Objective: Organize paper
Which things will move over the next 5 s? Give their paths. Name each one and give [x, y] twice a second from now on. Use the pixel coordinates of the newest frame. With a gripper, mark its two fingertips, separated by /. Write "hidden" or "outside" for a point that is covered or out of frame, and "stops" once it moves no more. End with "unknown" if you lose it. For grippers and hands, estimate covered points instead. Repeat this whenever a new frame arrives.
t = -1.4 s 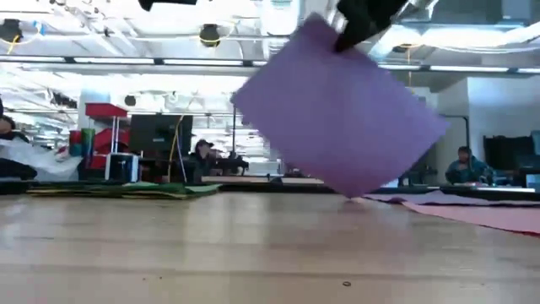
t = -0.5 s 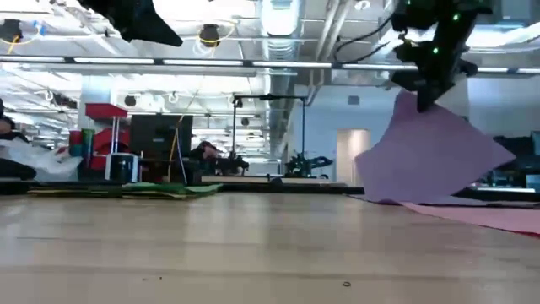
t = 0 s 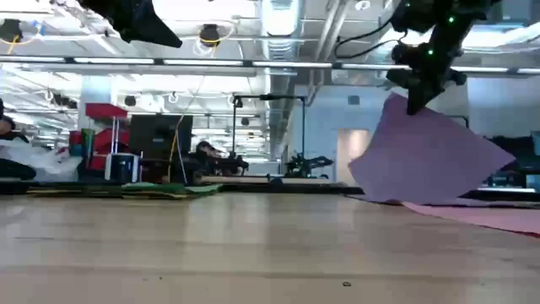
purple paper sheet: [423, 155] [425, 147] [427, 139] [429, 131] [435, 155] [433, 167] [434, 178] [425, 193] [422, 198] stops
robot's left gripper: [180, 44]/[180, 44] [179, 45]/[179, 45] [179, 45]/[179, 45] [177, 48]/[177, 48] [176, 51]/[176, 51] [174, 54]/[174, 54] [175, 83]/[175, 83] [168, 124]/[167, 124] [164, 174]/[157, 181] [162, 186]/[155, 193] [166, 186]/[158, 191]
robot's right gripper: [408, 114]/[408, 114] [392, 74]/[392, 74] [391, 53]/[391, 53] [401, 80]/[401, 80] [403, 117]/[403, 117] [412, 135]/[413, 136] [416, 137]/[423, 139] [409, 130]/[417, 132] [384, 107]/[390, 110] stops

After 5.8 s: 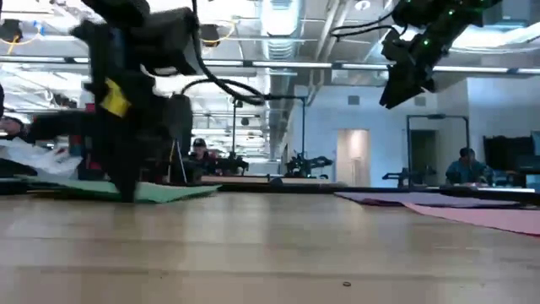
green paper sheet: [122, 189] [62, 158] [79, 182] [91, 212] [75, 218] [60, 213] stops
robot's left gripper: [125, 199]/[125, 199] [39, 49]/[39, 49] outside [108, 197]/[107, 197] [34, 213]/[34, 213] outside outside [99, 141]/[99, 141] [137, 154]/[131, 157] [131, 179]/[124, 184] [137, 182]/[131, 186]

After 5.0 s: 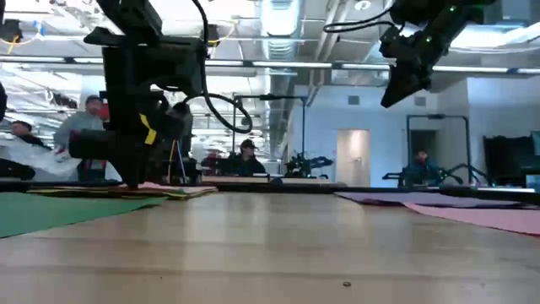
pink paper sheet: [152, 187] [148, 183] [149, 164] [160, 140] [162, 138] [164, 138] [164, 138] [164, 138] [202, 131] [288, 82] [394, 44]
robot's left gripper: [137, 182]/[131, 186] [132, 184]/[132, 184] [157, 132]/[157, 132] [157, 86]/[157, 86] [161, 84]/[161, 84] [160, 84]/[160, 84] [161, 84]/[161, 84] [160, 84]/[160, 84] [152, 84]/[152, 84] outside outside
robot's right gripper: [381, 105]/[383, 106] [381, 105]/[383, 106] [372, 95]/[372, 97] [322, 110]/[321, 110] [279, 99]/[278, 99] [256, 89]/[256, 87] [236, 74]/[235, 74] [204, 95]/[205, 94] [206, 78]/[206, 78] outside outside

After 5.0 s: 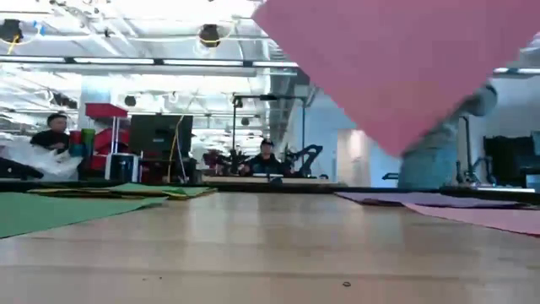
pink paper sheet: [401, 42] [447, 51] [443, 52] [441, 61] [459, 86] [491, 156] [501, 175] [507, 182] [508, 182] [507, 179] [506, 176]
robot's left gripper: outside outside outside outside [145, 4]/[145, 4] [140, 21]/[140, 21] stops
robot's right gripper: outside outside outside outside outside [528, 56]/[528, 56] outside outside outside outside outside

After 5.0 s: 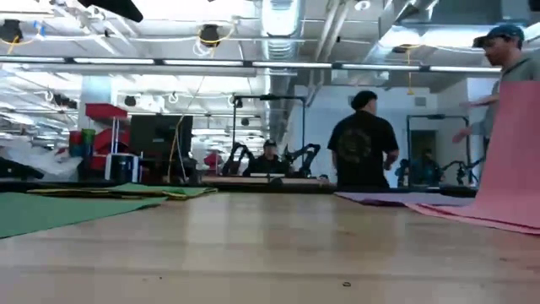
pink paper sheet: [506, 176] [498, 173] [501, 177] [498, 174] [496, 173] [495, 174] [492, 178] [476, 213] [472, 221] stops
robot's left gripper: [141, 17]/[141, 17] [140, 18]/[140, 18] [140, 18]/[140, 18] [140, 18]/[140, 18] [140, 18]/[140, 18] [139, 18]/[139, 18] [136, 20]/[136, 20] [134, 21]/[134, 21] [134, 24]/[134, 24] [142, 38]/[142, 38] [142, 38]/[142, 38]
robot's right gripper: outside [534, 114]/[534, 114] outside [532, 117]/[532, 117] [532, 117]/[532, 117] [538, 119]/[538, 119] outside outside [477, 116]/[478, 119] [333, 169]/[333, 169] [331, 222]/[331, 222]

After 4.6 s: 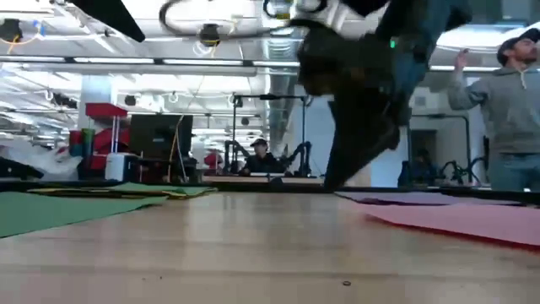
pink paper sheet: [472, 221] [472, 221] [474, 219] [477, 217] [480, 216] stops
robot's right gripper: [329, 187]/[329, 187] [335, 219]/[335, 219] [351, 216]/[351, 216] [360, 217]/[360, 217] [372, 203]/[372, 203] [386, 200]/[386, 200] [361, 189]/[361, 189] [365, 198]/[365, 198] [368, 200]/[368, 200] [362, 206]/[362, 206] [382, 219]/[382, 219]

